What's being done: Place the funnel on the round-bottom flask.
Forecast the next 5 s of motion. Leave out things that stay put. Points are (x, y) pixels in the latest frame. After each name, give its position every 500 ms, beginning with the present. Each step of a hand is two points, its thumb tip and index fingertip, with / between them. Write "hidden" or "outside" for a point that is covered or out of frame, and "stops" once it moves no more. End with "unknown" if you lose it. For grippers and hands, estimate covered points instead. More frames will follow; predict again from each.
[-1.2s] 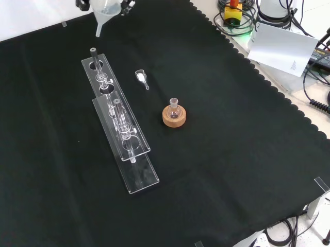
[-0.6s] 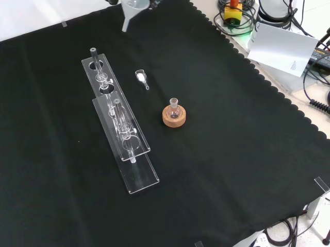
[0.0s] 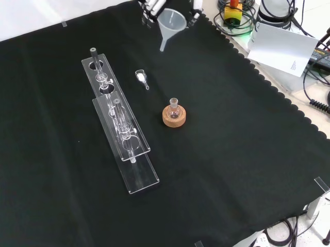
translucent plastic funnel: (170, 25) (174, 39) (178, 53) (180, 63) (179, 69) (177, 72) (174, 75) (175, 78) (174, 79) (174, 80) (173, 84)
white five-fingered robot hand: (188, 26)/(153, 19) (191, 39)/(157, 36) (195, 51)/(160, 53) (196, 61)/(161, 66) (195, 66)/(160, 72) (193, 70)/(158, 75) (190, 72)/(156, 78) (191, 75)/(156, 81) (190, 76)/(156, 83) (190, 77)/(156, 84) (189, 79)/(154, 88)

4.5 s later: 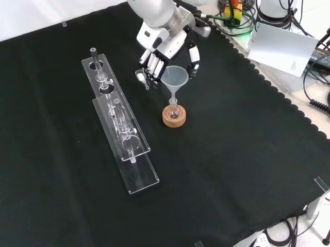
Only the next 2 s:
translucent plastic funnel: (174, 80) (173, 84) (173, 87) (171, 91) (171, 92)
white five-fingered robot hand: (190, 77)/(156, 84) (189, 79)/(154, 88) (189, 81)/(152, 91) (188, 77)/(149, 88) (188, 68)/(148, 78)

